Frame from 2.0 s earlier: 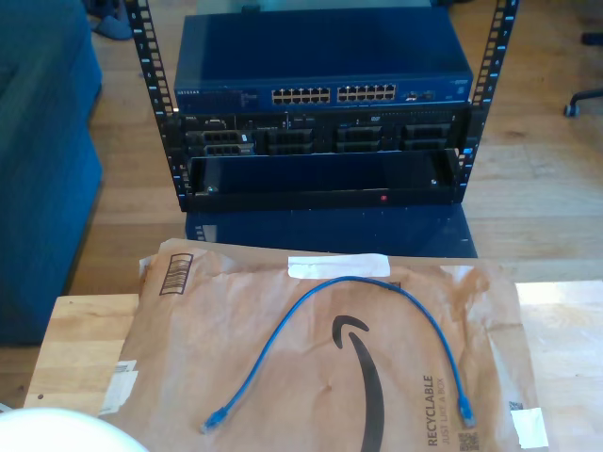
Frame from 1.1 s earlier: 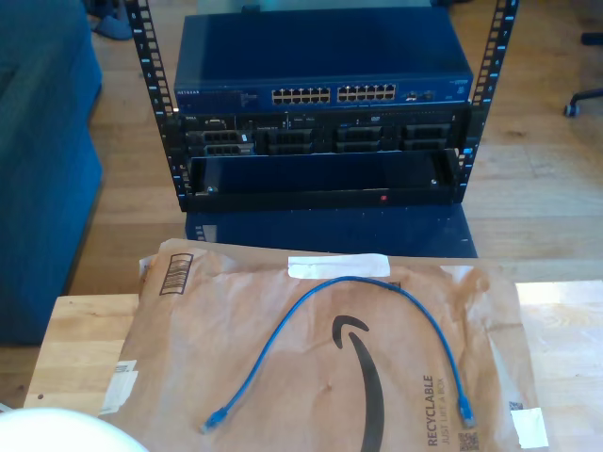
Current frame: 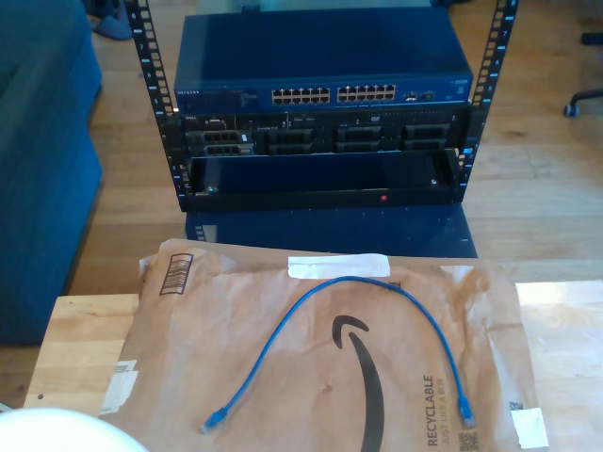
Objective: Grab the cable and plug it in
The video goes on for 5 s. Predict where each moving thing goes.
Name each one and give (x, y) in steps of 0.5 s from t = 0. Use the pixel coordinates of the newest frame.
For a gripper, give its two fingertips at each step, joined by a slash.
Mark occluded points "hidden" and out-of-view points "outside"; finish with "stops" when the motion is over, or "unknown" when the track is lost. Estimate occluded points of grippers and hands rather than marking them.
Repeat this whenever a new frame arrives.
blue ethernet cable: (337, 281) (337, 281) (337, 281) (337, 281) (337, 281) (337, 281) (337, 281) (337, 281) (358, 288) (411, 307) (441, 360)
robot's left gripper: outside outside outside outside outside outside (53, 438)/(59, 374) (128, 446)/(133, 388) (128, 447)/(133, 388) (156, 388)/(161, 330) (247, 295)/(256, 239)
robot's right gripper: outside outside outside outside outside outside (356, 355)/(395, 416) (237, 349)/(273, 397) (239, 367)/(269, 405) (273, 347)/(276, 352) (346, 321)/(347, 327)

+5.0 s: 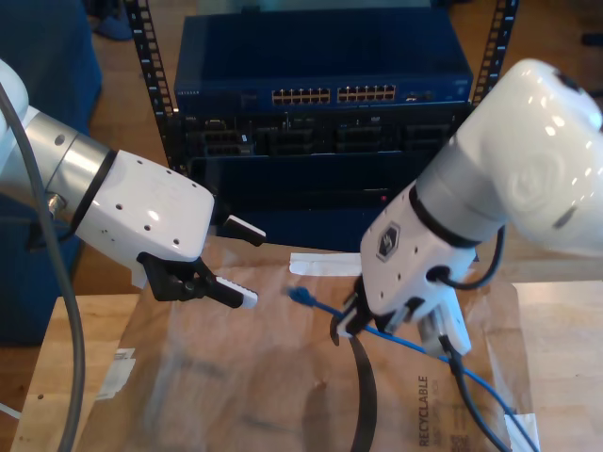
blue ethernet cable: (441, 360) (407, 347) (416, 342) (415, 343) (415, 343) (415, 343) (415, 342) (415, 342) (396, 340) (364, 338) (330, 333)
robot's left gripper: (247, 295)/(256, 239) (263, 277)/(270, 225) (268, 273)/(279, 230) (273, 261)/(280, 233) (270, 252)/(274, 232) (268, 251)/(272, 233) (270, 251)/(273, 236) (274, 243)/(276, 230) (274, 240)/(275, 234) (229, 213)/(232, 212) (204, 200)/(209, 199)
robot's right gripper: (346, 321)/(347, 327) (316, 294)/(317, 299) (331, 284)/(332, 289) (333, 284)/(333, 289) (333, 284)/(334, 289) (334, 284)/(334, 289) (337, 281)/(337, 286) (334, 282)/(335, 287) (338, 254)/(344, 298) (341, 119)/(348, 205) (250, 123)/(257, 216)

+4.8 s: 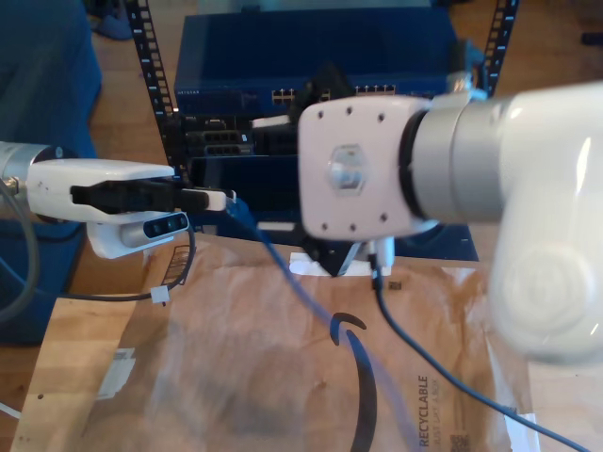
blue ethernet cable: (345, 336) (309, 329) (306, 316) (315, 309) (318, 307) (345, 302) (351, 304) (351, 304) (354, 302) (391, 294) (437, 286)
robot's left gripper: (218, 203)/(223, 202) (175, 182)/(180, 182) (159, 160)/(165, 160) (158, 163)/(165, 163) (173, 180)/(180, 181) (174, 182)/(180, 182) (172, 179)/(179, 179) (172, 177)/(178, 177) (170, 177)/(177, 177) (171, 178)/(178, 178) (155, 178)/(183, 179)
robot's right gripper: (262, 129)/(269, 219) (247, 111)/(255, 203) (200, 132)/(209, 226) (207, 128)/(211, 217) (202, 119)/(206, 208) (206, 111)/(209, 200) (203, 148)/(207, 222) (206, 154)/(208, 207) (202, 161)/(204, 200) (199, 166)/(201, 195) (198, 175)/(199, 188)

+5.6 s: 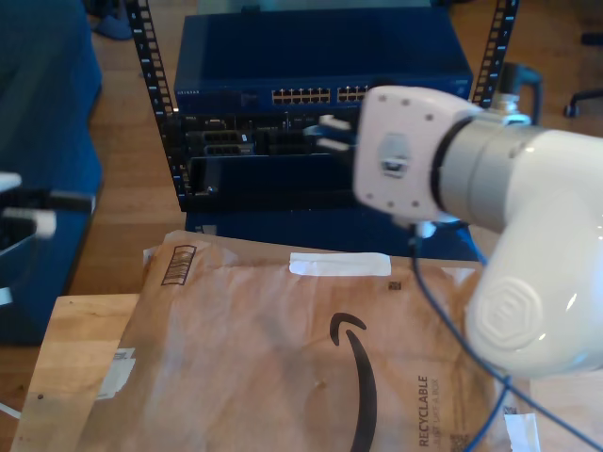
blue ethernet cable: (492, 275) (524, 284) (540, 284) (538, 282) (532, 281) (526, 281) (517, 285) (480, 282) (475, 262) (474, 253) (475, 248)
robot's left gripper: (47, 219)/(83, 205) outside outside outside outside outside outside stops
robot's right gripper: (335, 127)/(334, 138) (424, 137)/(423, 147) (430, 139)/(429, 148) (451, 124)/(451, 132) (387, 141)/(388, 148) (384, 148)/(386, 155) (380, 169)/(383, 175) (338, 168)/(340, 175) (356, 130)/(359, 137) (347, 112)/(349, 119) (377, 121)/(378, 127)

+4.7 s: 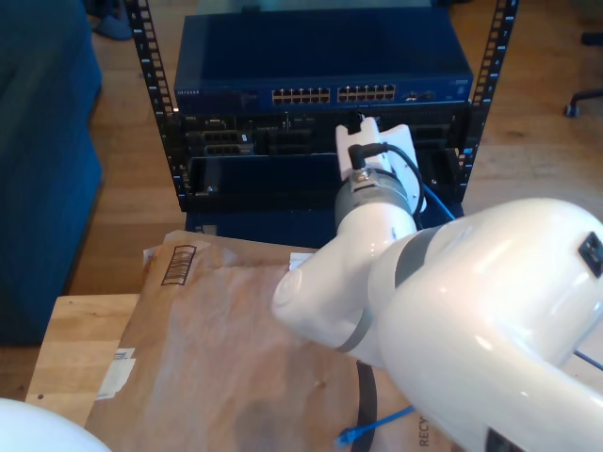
blue ethernet cable: (473, 250) (476, 247) (480, 243) (486, 235) (488, 230) (484, 228) (480, 226) stops
robot's right gripper: (359, 126)/(361, 133) (397, 115)/(396, 122) (390, 112)/(389, 118) (398, 110)/(397, 116) (400, 104)/(400, 110) (397, 103)/(396, 108) (395, 99)/(394, 104) (398, 99)/(397, 104) (399, 98)/(398, 104) (395, 98)/(394, 103) (393, 99)/(393, 104)

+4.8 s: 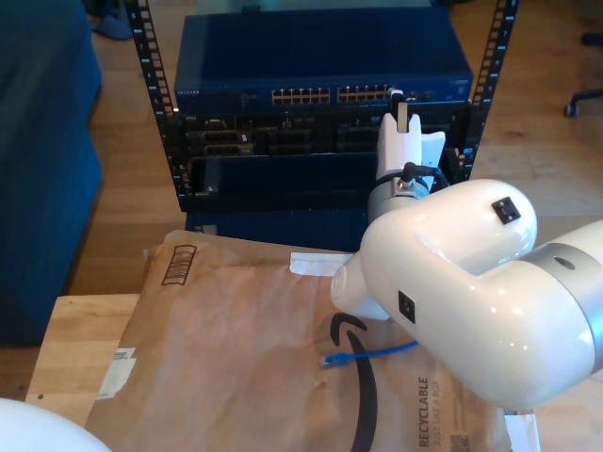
robot's right gripper: (394, 99)/(393, 104) (392, 98)/(391, 103) (392, 97)/(392, 102) (390, 97)/(390, 102) (390, 98)/(389, 103) (390, 99)/(389, 104) (388, 90)/(387, 96) (406, 102)/(404, 118) (392, 111)/(396, 151) (509, 124)/(543, 173) outside

